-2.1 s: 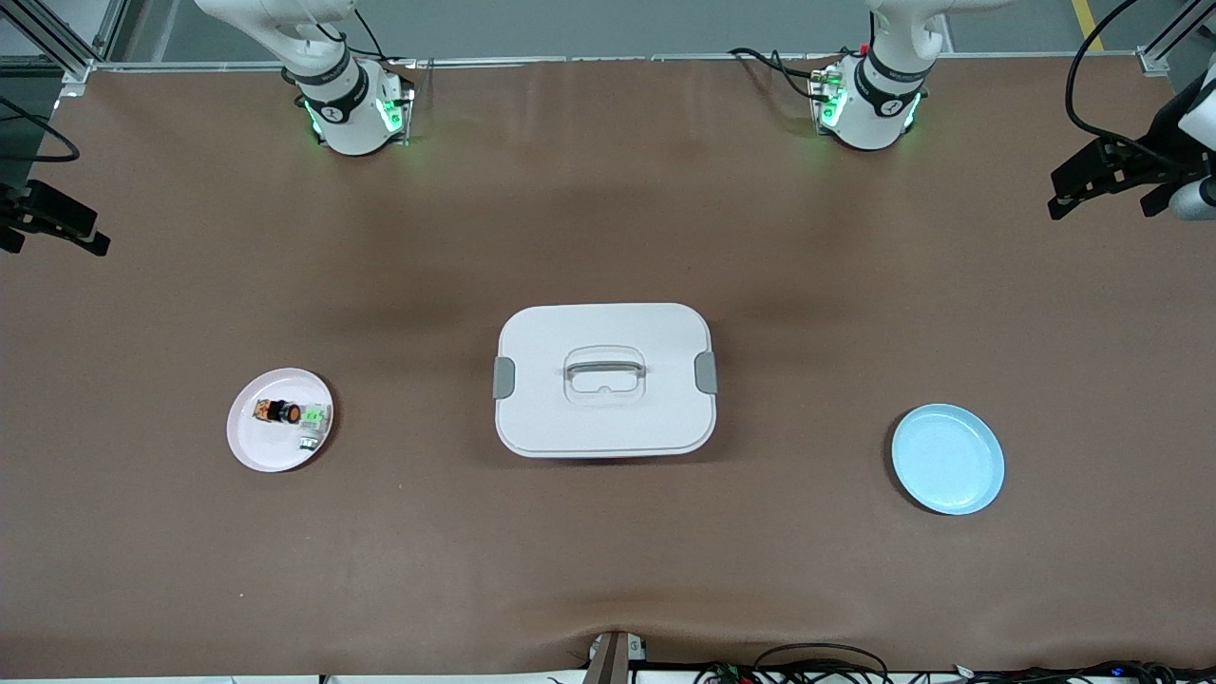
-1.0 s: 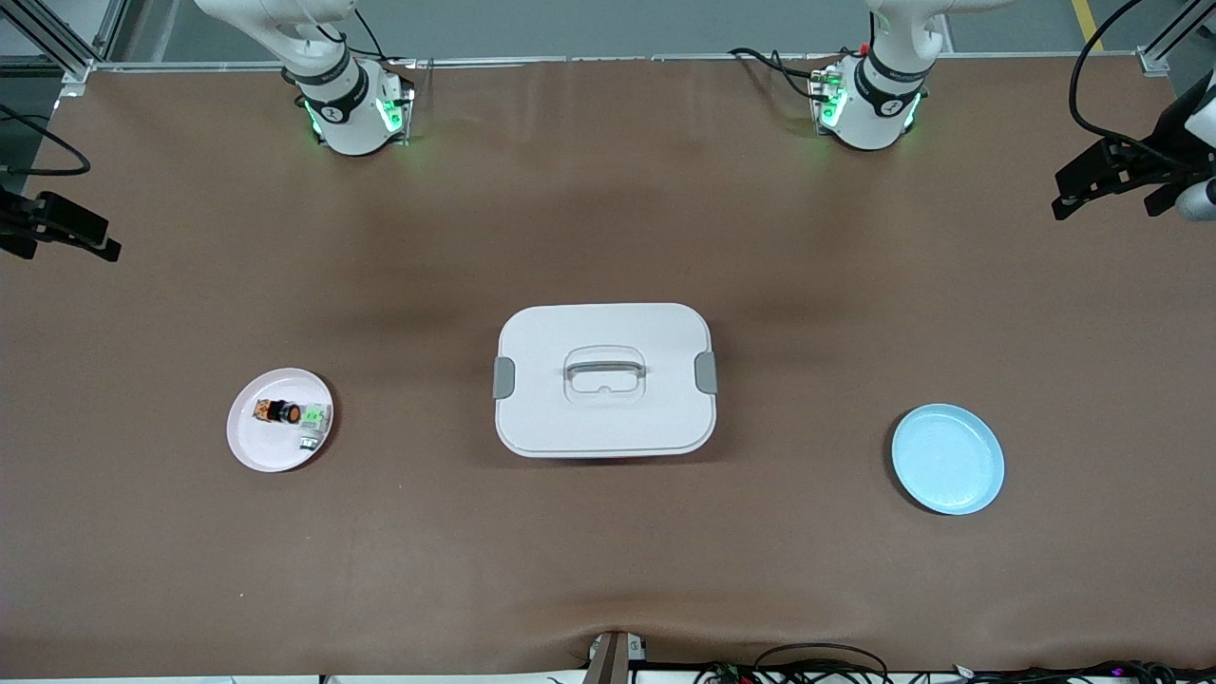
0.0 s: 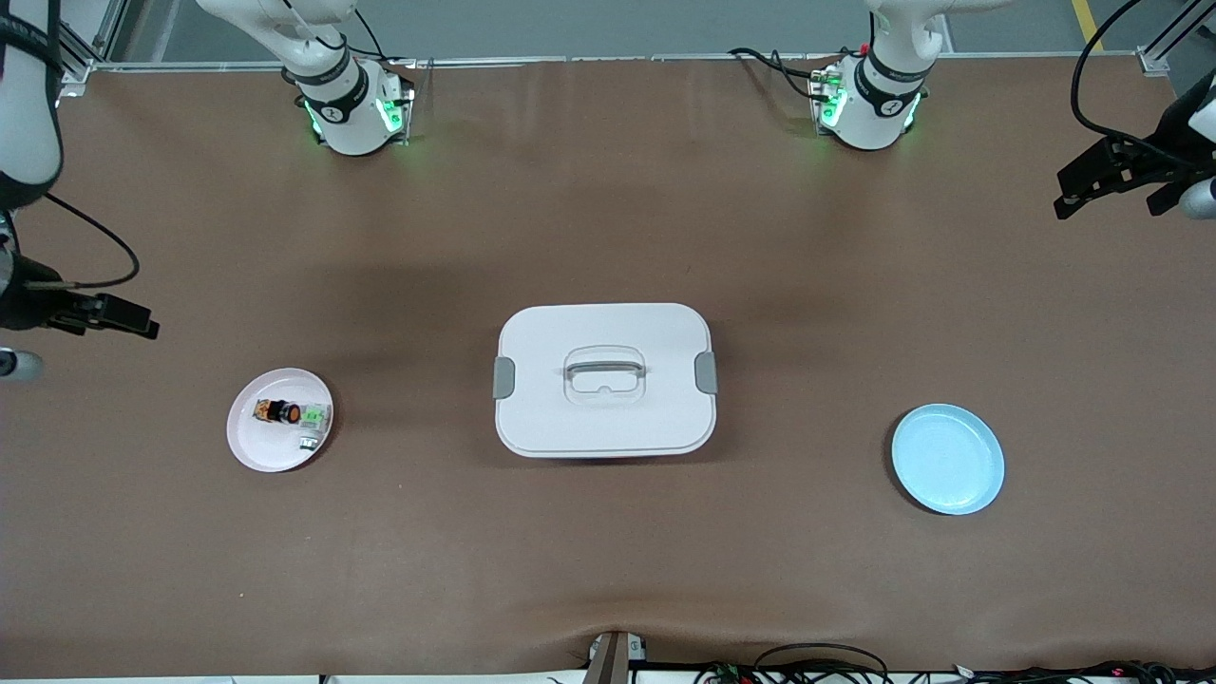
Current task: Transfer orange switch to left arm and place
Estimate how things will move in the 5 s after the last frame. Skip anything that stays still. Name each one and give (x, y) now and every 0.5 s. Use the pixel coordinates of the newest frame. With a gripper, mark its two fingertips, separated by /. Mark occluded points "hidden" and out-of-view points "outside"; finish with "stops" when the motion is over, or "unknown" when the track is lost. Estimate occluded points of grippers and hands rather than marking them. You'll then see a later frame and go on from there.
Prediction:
orange and black switch: (277, 410) (277, 410) (277, 410) (277, 410) (277, 410) (277, 410) (277, 410) (277, 410) (277, 410) (272, 387) (319, 363)
robot's right gripper: (87, 328)/(153, 331) (146, 374)/(200, 380) (189, 415)/(240, 420) (222, 421)/(270, 426) (236, 417)/(282, 422) (244, 414)/(290, 419) (249, 410)/(295, 415) (255, 409)/(295, 413) (262, 408)/(296, 412) (251, 384)/(284, 393) (321, 347)/(348, 376)

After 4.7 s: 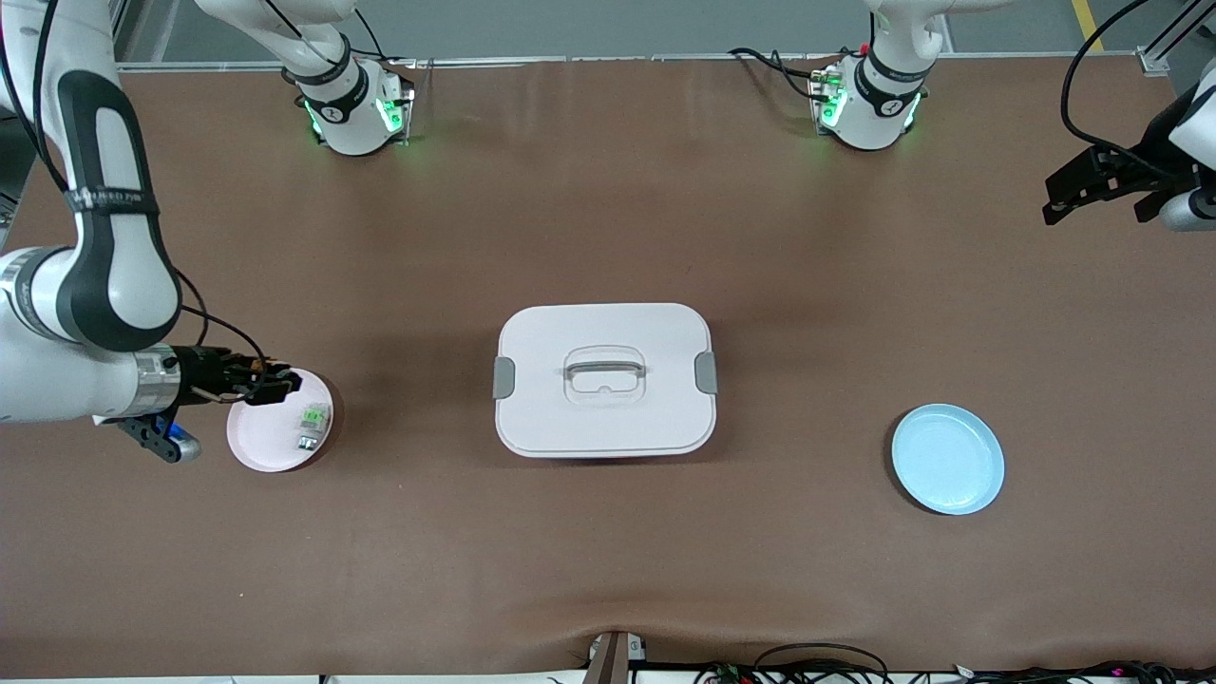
orange and black switch: (266, 376) (362, 353) (431, 334) (508, 322) (586, 300) (655, 286) (689, 283) (700, 283) stops
robot's left gripper: (1049, 218)/(1133, 215) (1048, 220)/(1131, 217) (1043, 230)/(1125, 227) (1027, 227)/(1108, 227) (920, 227)/(994, 243) (833, 237)/(893, 266) (782, 260)/(832, 291) (729, 287)/(775, 316) (705, 275)/(747, 303) (697, 278)/(719, 293) (698, 281)/(716, 292)
robot's right gripper: (265, 365)/(296, 382) (368, 335)/(390, 374) (440, 311)/(454, 359) (514, 306)/(521, 357) (584, 281)/(588, 334) (671, 265)/(672, 319) (701, 272)/(699, 326) (714, 269)/(707, 325) (724, 266)/(717, 321) stops

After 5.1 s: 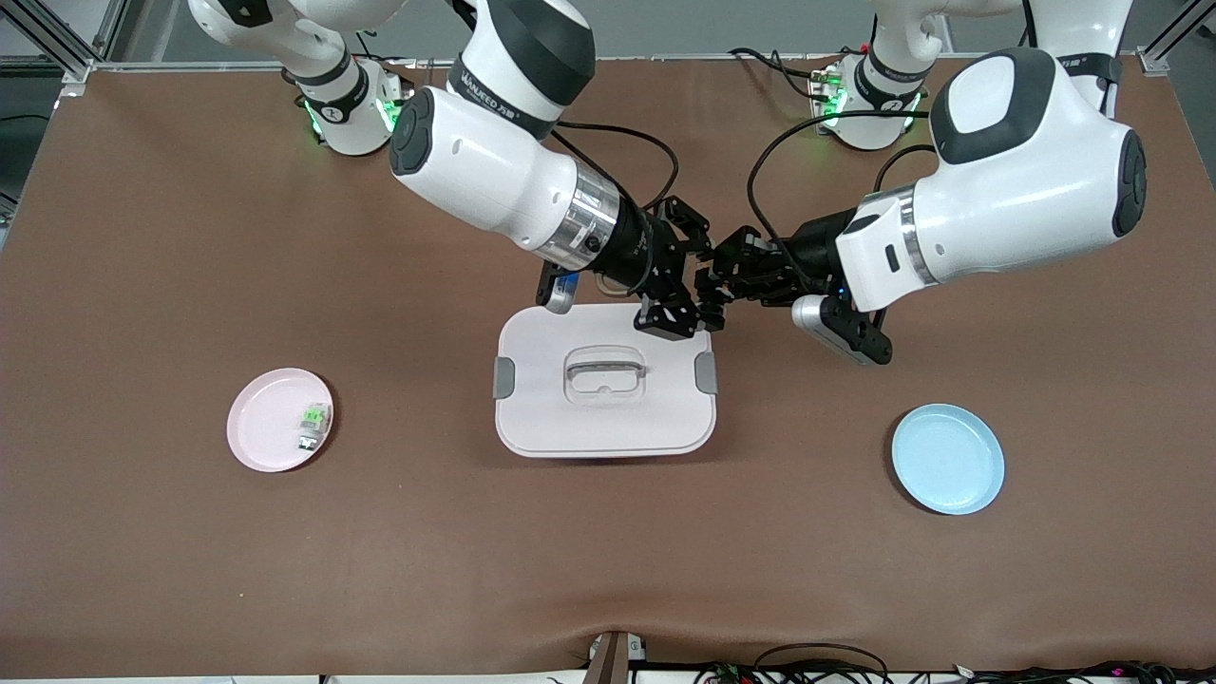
orange and black switch: (709, 287) (722, 304) (753, 331) (835, 349) (905, 364) (950, 388) (964, 419) (967, 438) (965, 449) (960, 451) (956, 452)
robot's left gripper: (699, 281)/(716, 292) (710, 290)/(728, 301) (739, 316)/(759, 325) (823, 332)/(842, 342) (905, 347)/(924, 360) (956, 373)/(973, 389) (967, 405)/(979, 422) (973, 427)/(979, 446) (969, 442)/(973, 460) (961, 446)/(964, 464) (959, 441)/(963, 480)
robot's right gripper: (726, 269)/(719, 324) (725, 259)/(715, 332) (689, 255)/(713, 313) (606, 267)/(662, 291) (425, 284)/(492, 278) (229, 328)/(299, 299) (119, 327)/(202, 303) (61, 319)/(150, 298) (21, 320)/(116, 299) (0, 315)/(98, 292) (9, 313)/(102, 291)

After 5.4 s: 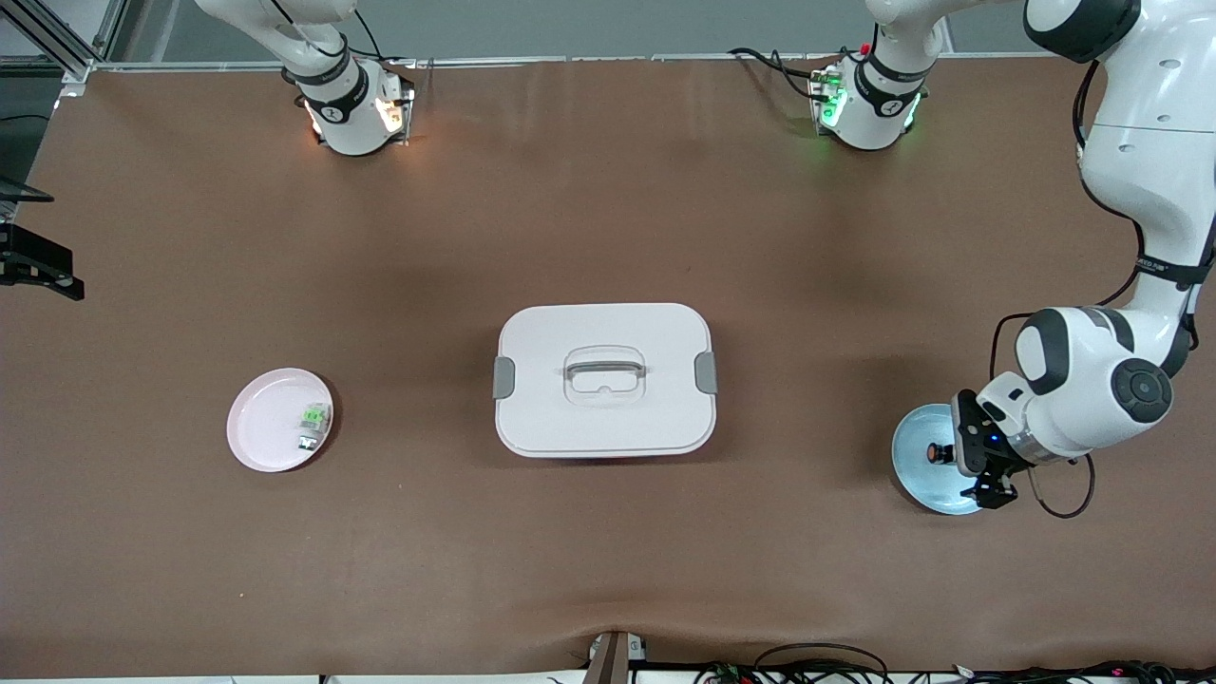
robot's left gripper: (962, 441)/(968, 492) (977, 419)/(1004, 473) (962, 391)/(1017, 430) (959, 373)/(1027, 390) (997, 351)/(1073, 364) (1045, 338)/(1127, 347) (1062, 289)/(1152, 294) (1044, 240)/(1130, 240) (1023, 210)/(1104, 207) (1018, 206)/(1098, 202) (1036, 206)/(1117, 201)
robot's right gripper: outside/(79, 292) (6, 303)/(96, 294) (30, 294)/(114, 290) (30, 282)/(111, 282) (32, 282)/(110, 284) (45, 274)/(121, 276) (71, 272)/(147, 270) stops

